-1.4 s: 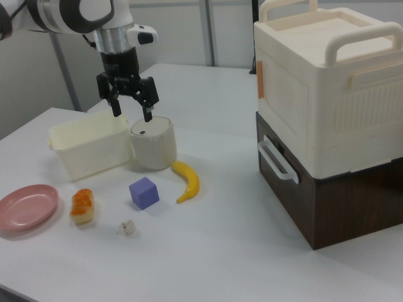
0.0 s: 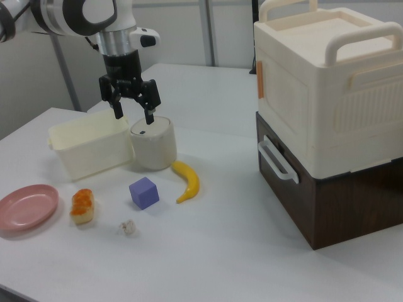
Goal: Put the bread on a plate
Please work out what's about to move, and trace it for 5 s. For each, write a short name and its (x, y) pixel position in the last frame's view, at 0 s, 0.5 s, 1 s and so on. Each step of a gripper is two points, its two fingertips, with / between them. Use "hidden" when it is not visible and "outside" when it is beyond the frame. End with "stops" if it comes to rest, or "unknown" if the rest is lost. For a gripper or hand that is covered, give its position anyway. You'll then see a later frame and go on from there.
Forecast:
bread roll: (82, 206) (82, 206) (82, 206) (82, 206) (82, 206) (81, 207) (80, 207) (73, 206) (55, 203) (37, 201) (30, 199)
gripper: (151, 123)/(122, 119) (151, 125)/(123, 120) (151, 128)/(123, 123) (145, 142)/(117, 138) (125, 165)/(94, 166) (101, 181)/(70, 185) (91, 203)/(61, 208) (94, 209)/(75, 212) (95, 188)/(77, 191) (52, 190)/(33, 194) (33, 192)/(6, 198)

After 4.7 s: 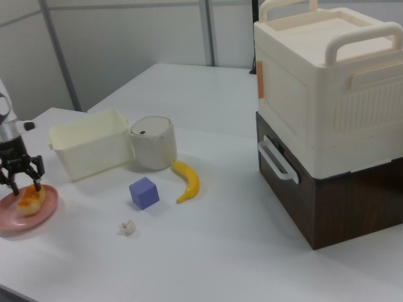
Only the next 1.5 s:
gripper: (39, 191)/(18, 195) (34, 191)/(6, 197) (70, 171)/(44, 174) (133, 148)/(110, 146)

